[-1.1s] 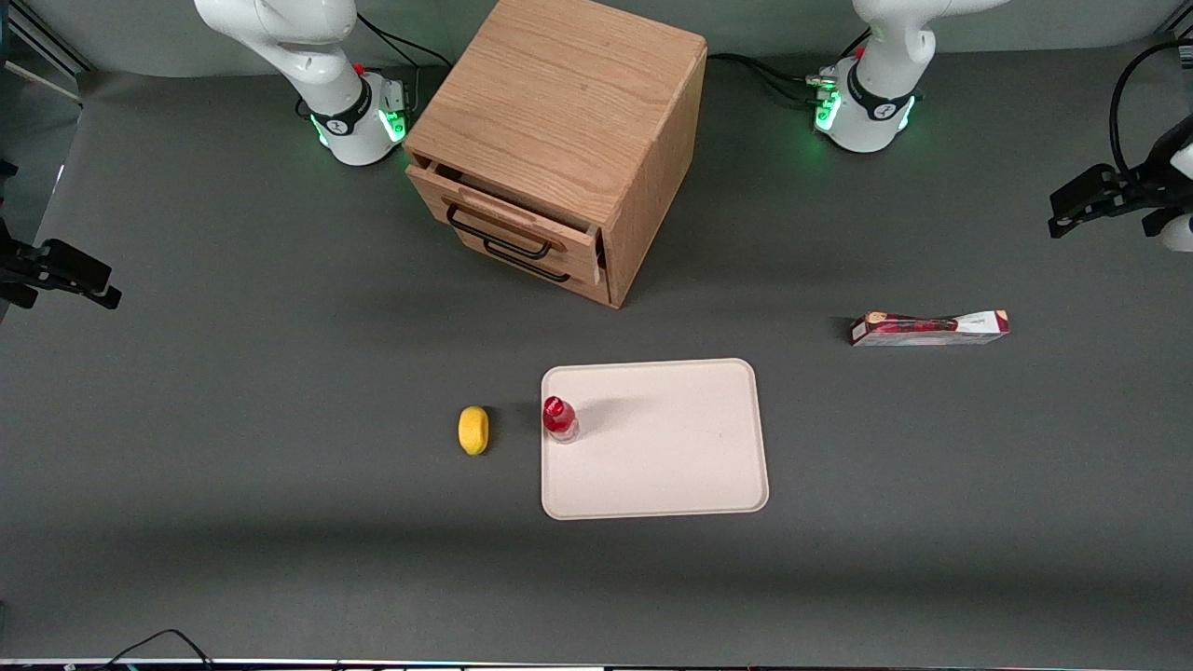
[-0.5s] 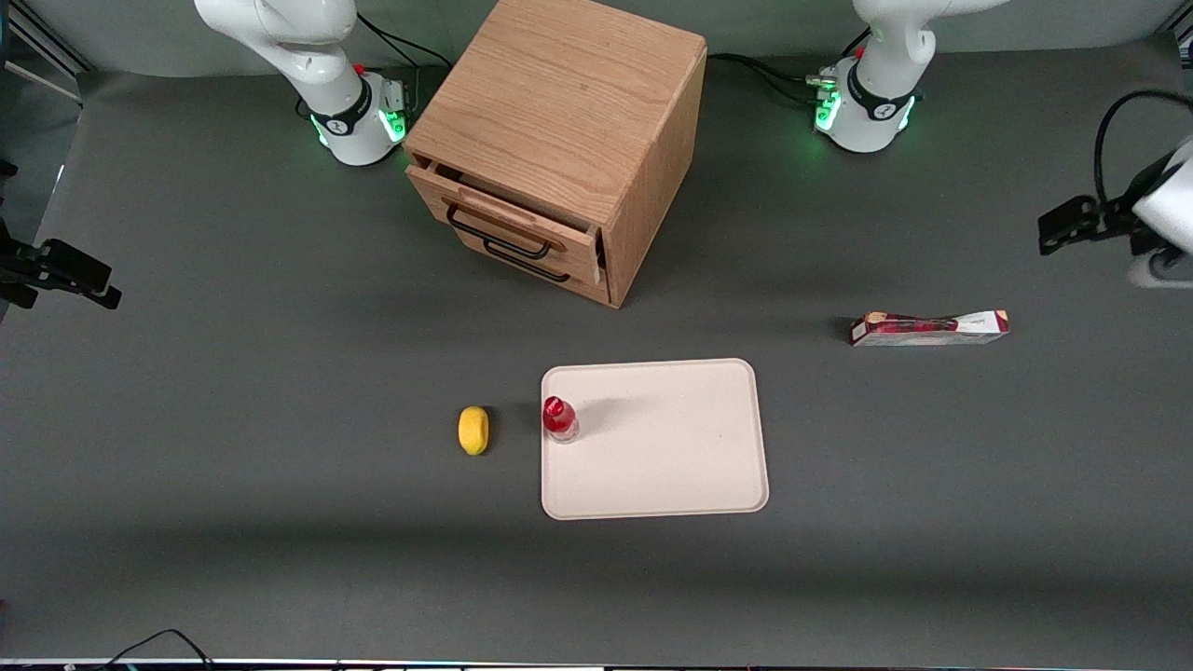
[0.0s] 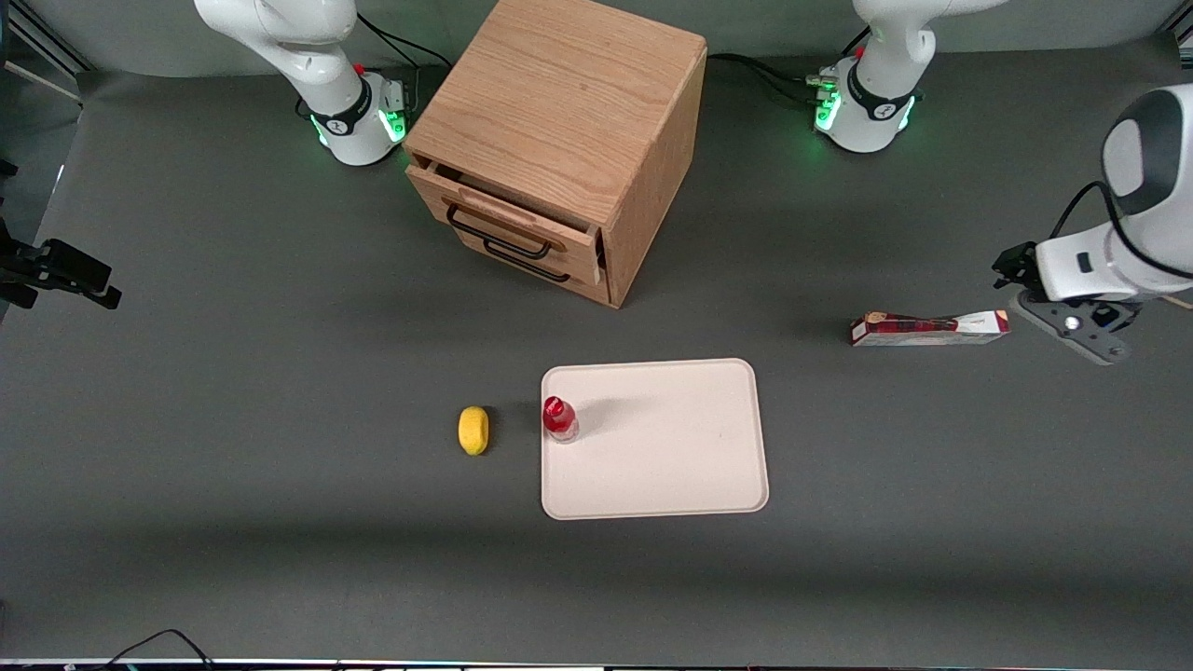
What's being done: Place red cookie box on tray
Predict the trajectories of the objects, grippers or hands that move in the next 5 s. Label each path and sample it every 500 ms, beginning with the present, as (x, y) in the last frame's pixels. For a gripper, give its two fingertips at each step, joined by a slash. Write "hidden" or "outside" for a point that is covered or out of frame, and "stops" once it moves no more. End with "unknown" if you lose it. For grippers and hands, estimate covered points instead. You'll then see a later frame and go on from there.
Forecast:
red cookie box: (930, 328) (930, 328) (930, 328) (930, 328) (929, 329) (921, 340) (903, 365) (873, 389) (821, 408) (770, 427) (749, 434)
gripper: (1002, 284)/(1061, 320) (961, 285)/(992, 332) (939, 298)/(961, 345) (921, 305)/(940, 349) (916, 325)/(920, 334) (920, 332)/(922, 335) (926, 355)/(928, 358) (852, 400)/(856, 402) (762, 428)/(766, 428) (749, 440)/(753, 440) (746, 440)/(752, 440)

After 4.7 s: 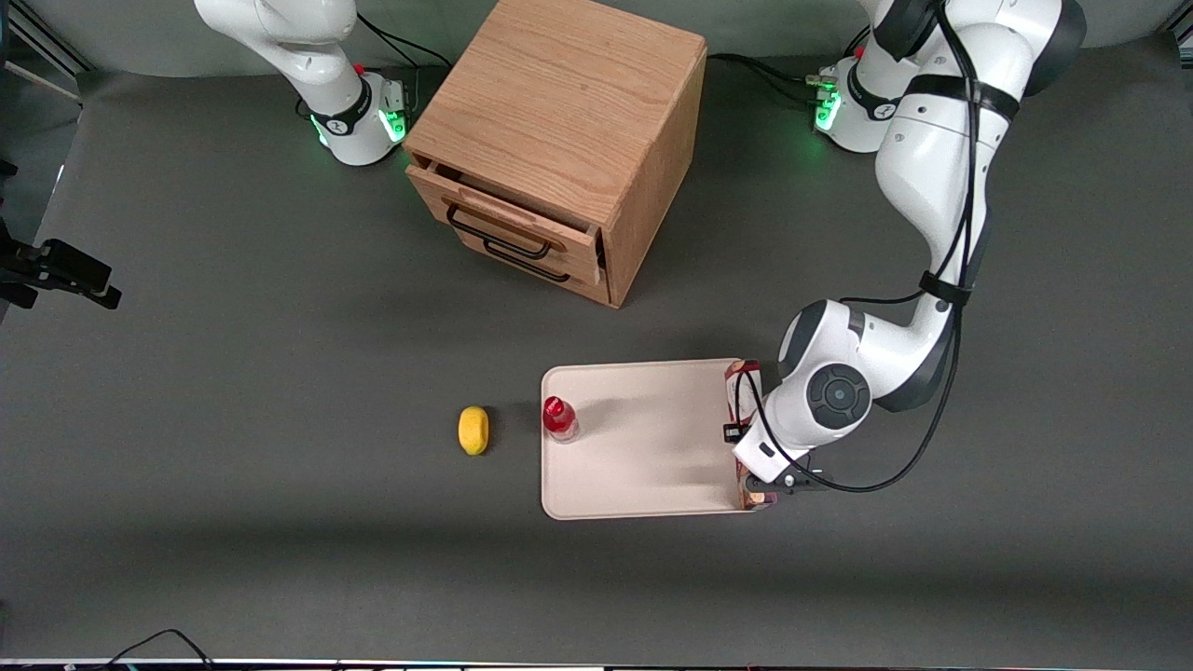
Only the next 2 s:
gripper: (748, 439)/(751, 439) (738, 442)/(758, 441) (778, 450)/(833, 445) (944, 359)/(1010, 352) (1045, 276)/(1124, 267)

